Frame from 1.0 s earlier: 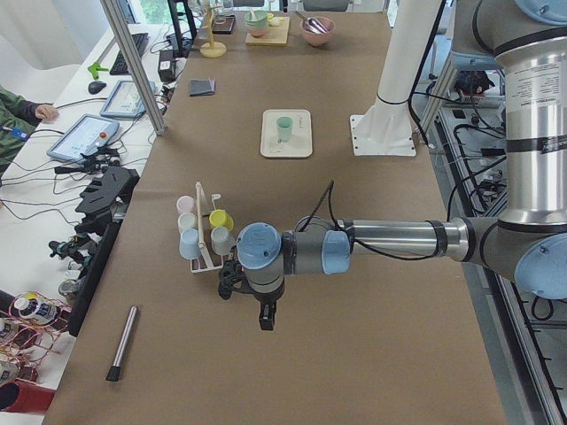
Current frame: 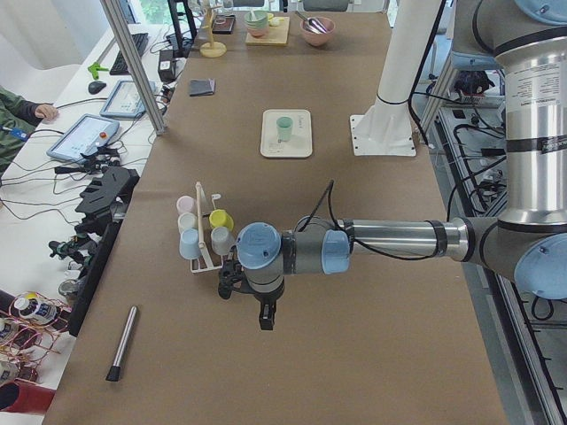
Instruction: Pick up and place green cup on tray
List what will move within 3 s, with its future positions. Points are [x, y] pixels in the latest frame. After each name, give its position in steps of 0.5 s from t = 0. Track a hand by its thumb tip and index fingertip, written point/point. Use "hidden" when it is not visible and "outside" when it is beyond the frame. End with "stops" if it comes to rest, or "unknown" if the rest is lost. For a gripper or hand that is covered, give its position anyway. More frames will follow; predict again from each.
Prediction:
human hand: [49, 119]/[57, 117] [47, 116]/[55, 115] [48, 111]/[56, 112] [56, 104]/[63, 104] [65, 96]/[70, 97] [72, 89]/[77, 90] [74, 82]/[79, 84]

